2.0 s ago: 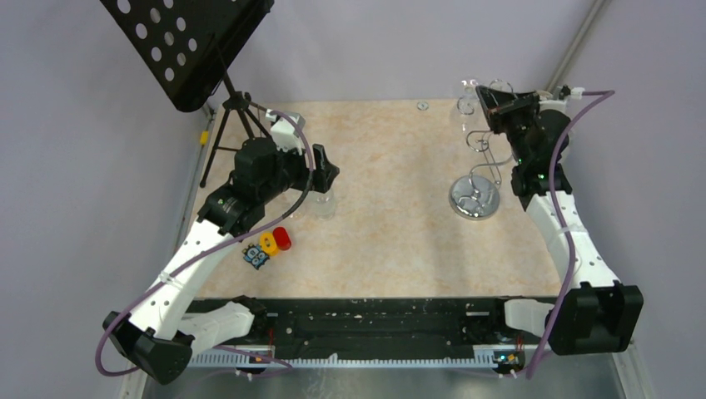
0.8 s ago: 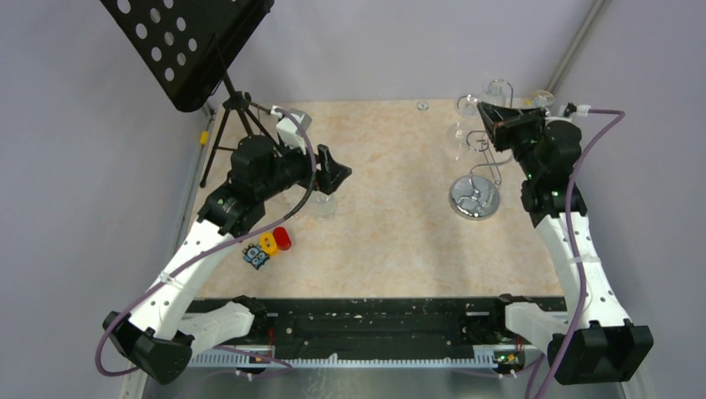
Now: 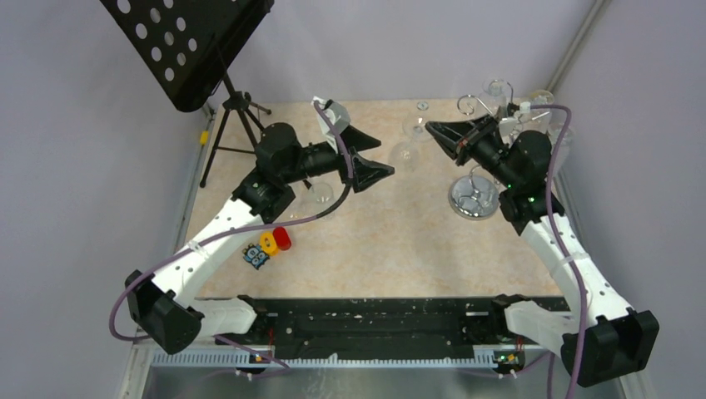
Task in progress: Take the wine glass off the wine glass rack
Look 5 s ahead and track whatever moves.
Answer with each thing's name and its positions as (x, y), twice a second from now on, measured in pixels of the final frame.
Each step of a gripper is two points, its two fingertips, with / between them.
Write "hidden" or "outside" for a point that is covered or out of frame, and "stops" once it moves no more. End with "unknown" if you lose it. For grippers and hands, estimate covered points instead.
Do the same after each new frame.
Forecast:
slim clear wine glass: (407, 145) (402, 147) (396, 149) (394, 151) (383, 143) (367, 133) (354, 125) (350, 124) (353, 121) (362, 112) (385, 122)
robot's left gripper: (382, 143)/(394, 168) (400, 150)/(405, 170) (408, 153)/(409, 166) (408, 162)/(408, 163) (395, 127)/(395, 128) (360, 99)/(360, 100) (345, 100)/(346, 100) (337, 99)/(337, 100) (341, 98)/(343, 110) (321, 115)/(332, 119) (307, 132)/(330, 134)
robot's right gripper: (427, 125)/(427, 125) (419, 133)/(419, 133) (414, 138)/(414, 138) (412, 136)/(410, 145) (427, 137)/(422, 148) (400, 152)/(391, 156) (394, 149)/(388, 149) (384, 142)/(383, 142) (379, 139)/(378, 139) (382, 121)/(383, 121) (391, 131)/(391, 130)

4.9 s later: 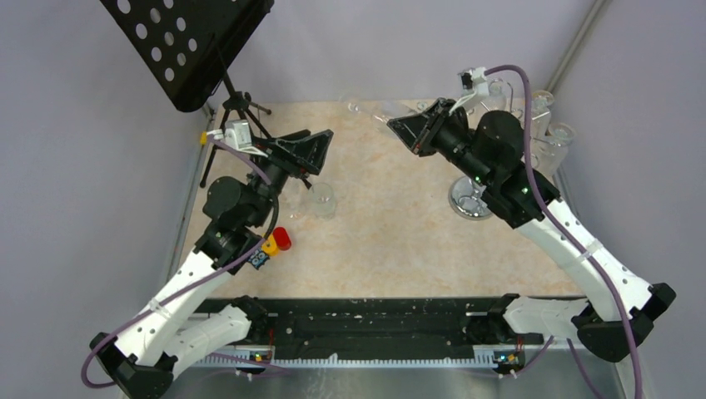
slim clear wine glass: (385, 114) (385, 162) (365, 180) (357, 195) (353, 194) (351, 192) stops
robot's left gripper: (310, 129)/(330, 130) (287, 136)/(316, 139) (268, 144)/(299, 148) (269, 146)/(300, 152) (270, 146)/(301, 153) (270, 146)/(301, 153) (270, 146)/(301, 153) (269, 147)/(300, 153) (269, 147)/(300, 153) (284, 152)/(313, 159) (287, 153)/(316, 161)
robot's right gripper: (390, 122)/(391, 122) (386, 163)/(387, 162) (365, 183)/(365, 182) (353, 196)/(354, 195) (348, 195)/(349, 195) (345, 194)/(347, 193) (335, 181)/(344, 176) (358, 144)/(374, 137) (477, 80)/(504, 83) (549, 109)/(587, 123) (566, 129)/(595, 145)

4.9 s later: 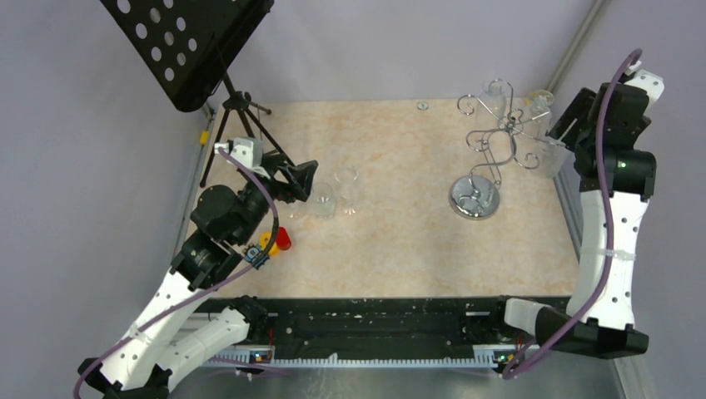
robot's right gripper: (566, 126)/(597, 142) (576, 136)/(594, 152) (569, 133)/(582, 150) (567, 131)/(574, 142) (565, 134)/(570, 144) (566, 133)/(572, 144) (570, 131)/(574, 136) (569, 125)/(571, 127) (565, 122)/(566, 126) (571, 126)/(571, 126) (576, 132)/(576, 132)

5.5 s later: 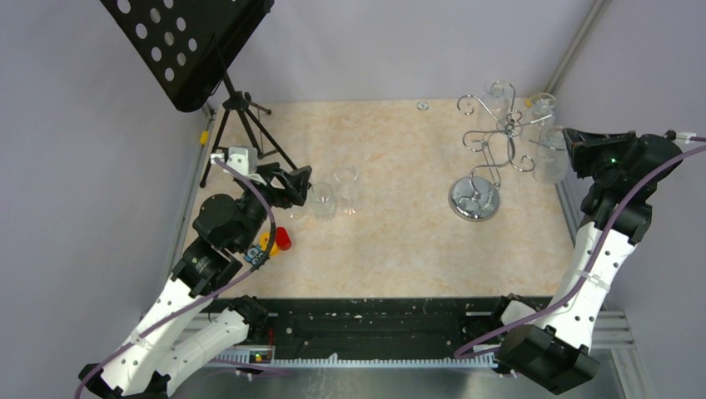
wide clear wine glass: (552, 154) (546, 149) (548, 141) (551, 131) (561, 134) (573, 147) (584, 162) (579, 152) (540, 128) (499, 114) (452, 126)
robot's left gripper: (281, 162)/(310, 166) (282, 162)/(310, 166) (282, 162)/(310, 166) (282, 162)/(311, 166) (283, 162)/(312, 166) (283, 162)/(312, 166) (287, 164)/(317, 169) (297, 161)/(329, 168) (345, 157)/(364, 169) (401, 146)/(399, 145) (417, 132)/(411, 124)
robot's right gripper: (566, 131)/(566, 131) (561, 125)/(561, 125) (567, 118)/(567, 118) (566, 113)/(566, 113) (581, 113)/(581, 113) (590, 123)/(590, 123) (610, 134)/(610, 134) (609, 124)/(609, 124) (564, 103)/(564, 103) (535, 95)/(535, 95) (477, 105)/(477, 105)

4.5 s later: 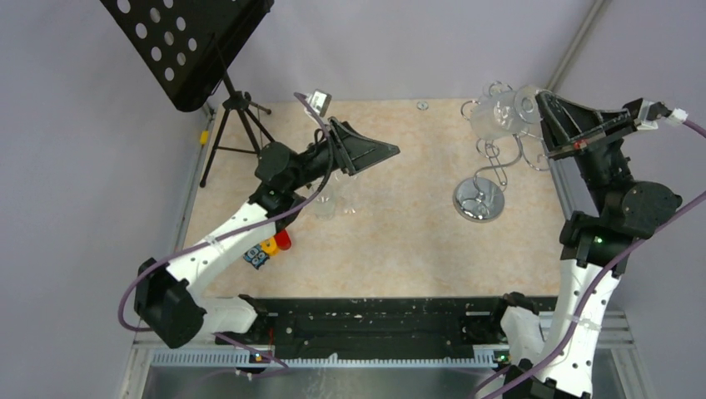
wide clear wine glass: (502, 114) (454, 126) (427, 127) (422, 128) (414, 130) (387, 120) (385, 149) (390, 180) (386, 192) stops
robot's left gripper: (399, 147)/(397, 148) (417, 132)/(411, 124) (412, 134)/(407, 128) (404, 129)/(403, 129) (402, 131)/(401, 131) (384, 121)/(385, 122) (393, 147)/(394, 147) (400, 180)/(402, 181) (394, 194)/(395, 195) (388, 195)/(397, 200) (385, 174)/(410, 188)
robot's right gripper: (538, 94)/(538, 94) (485, 105)/(485, 105) (455, 106)/(455, 106) (455, 108)/(455, 108) (455, 107)/(446, 116) (467, 108)/(465, 120) (490, 114)/(492, 125) (491, 121)/(495, 133) (492, 124)/(496, 135) (493, 125)/(497, 137) (498, 89)/(507, 102)

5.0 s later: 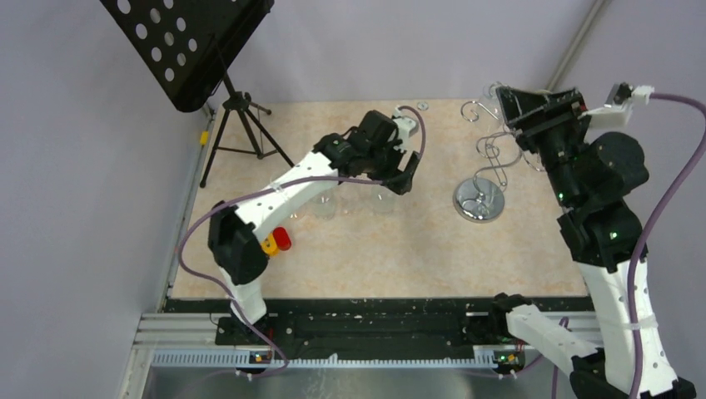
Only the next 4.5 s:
robot's left gripper: (385, 173)/(410, 188) (368, 166)/(395, 183) (348, 172)/(376, 190) (346, 175)/(374, 192) (347, 173)/(375, 191) (347, 173)/(375, 191) (346, 174)/(374, 191) (346, 174)/(374, 191) (346, 173)/(374, 191) (341, 170)/(370, 187)
robot's right gripper: (498, 88)/(507, 100) (526, 49)/(546, 64) (562, 82)/(572, 95) (551, 96)/(556, 104) (550, 95)/(556, 102) (556, 89)/(562, 94) (552, 96)/(555, 100) (563, 88)/(567, 93) (555, 90)/(559, 97) (550, 93)/(554, 100)

